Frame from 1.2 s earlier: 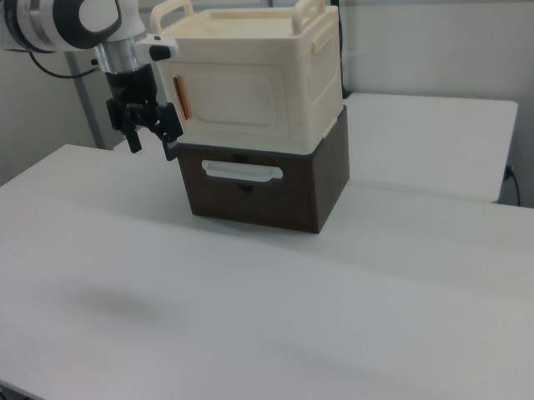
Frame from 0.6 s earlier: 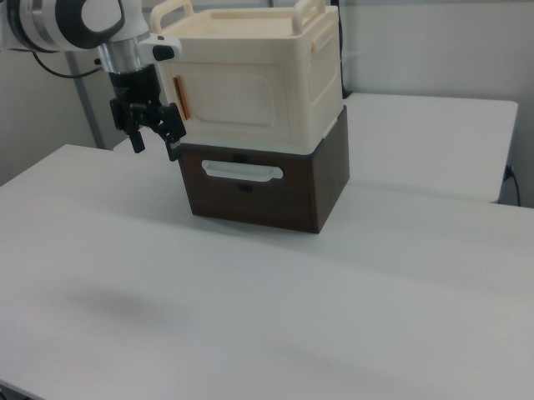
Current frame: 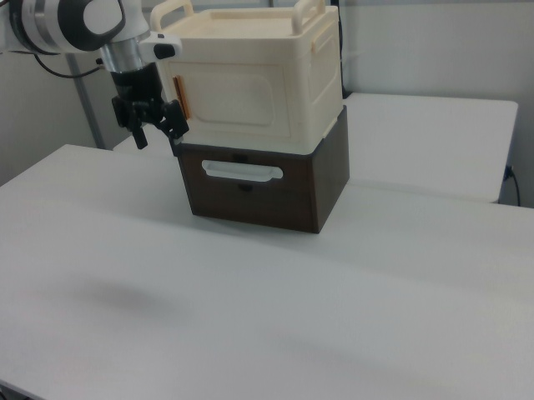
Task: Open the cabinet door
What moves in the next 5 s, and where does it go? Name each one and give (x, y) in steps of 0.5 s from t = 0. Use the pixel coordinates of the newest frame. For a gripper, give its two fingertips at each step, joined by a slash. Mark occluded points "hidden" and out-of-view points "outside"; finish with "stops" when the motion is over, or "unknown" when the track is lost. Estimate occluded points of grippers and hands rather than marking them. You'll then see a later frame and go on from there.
cream cabinet door with brown handle: (230, 100) (230, 100) (230, 100) (230, 100) (230, 100) (230, 100) (230, 100) (228, 103) (225, 107) (224, 110) (223, 112)
gripper: (179, 155)/(146, 148) (184, 122)/(149, 119) (191, 84)/(158, 82) (196, 88)/(172, 87) (185, 91)/(165, 90) (187, 87)/(169, 86) (183, 89)/(177, 88) (176, 101)/(170, 100) (172, 114)/(154, 113) (149, 105)/(113, 103) (160, 72)/(125, 71)

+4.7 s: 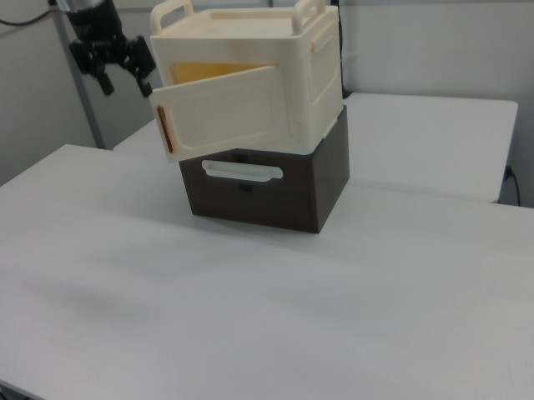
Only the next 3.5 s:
cream cabinet door with brown handle: (224, 112) (223, 113) (223, 114) (232, 119) (241, 125) (250, 131) (255, 132) (261, 133)
gripper: (149, 93)/(113, 92) (168, 70)/(135, 68) (178, 86)/(145, 84) (212, 108)/(173, 110) (212, 106)/(171, 109) (213, 117)/(171, 119) (214, 136)/(174, 134) (186, 157)/(152, 151)

